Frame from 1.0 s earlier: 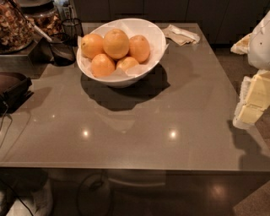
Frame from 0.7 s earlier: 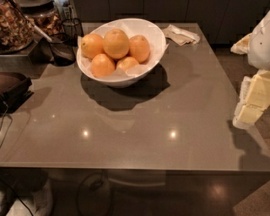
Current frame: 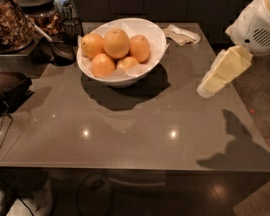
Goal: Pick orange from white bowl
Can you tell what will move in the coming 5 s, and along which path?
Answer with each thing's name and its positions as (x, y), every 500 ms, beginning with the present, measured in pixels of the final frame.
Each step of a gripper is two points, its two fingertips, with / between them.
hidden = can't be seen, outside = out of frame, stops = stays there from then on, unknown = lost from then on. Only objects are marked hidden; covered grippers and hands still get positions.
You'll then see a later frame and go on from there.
white gripper with cream fingers: (203, 93)/(227, 31) (185, 76)/(213, 20) (174, 74)/(202, 20) (158, 69)/(183, 18) (150, 67)/(174, 15) (136, 59)/(155, 8) (131, 56)/(149, 6) (123, 54)/(143, 9) (119, 52)/(141, 12) (114, 52)/(135, 14) (111, 51)/(131, 16)

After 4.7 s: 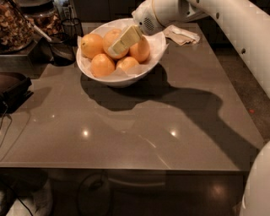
large orange: (116, 43) (116, 43) (116, 43) (116, 43) (116, 43) (116, 43) (114, 42) (110, 39) (103, 32) (102, 35) (102, 39)
white gripper with cream fingers: (112, 51)/(133, 14) (110, 51)/(130, 17) (109, 52)/(126, 21) (108, 54)/(123, 26) (107, 54)/(120, 30) (107, 54)/(118, 32) (105, 52)/(116, 30) (101, 48)/(113, 25) (94, 43)/(107, 18) (93, 45)/(106, 21) (92, 50)/(106, 24)

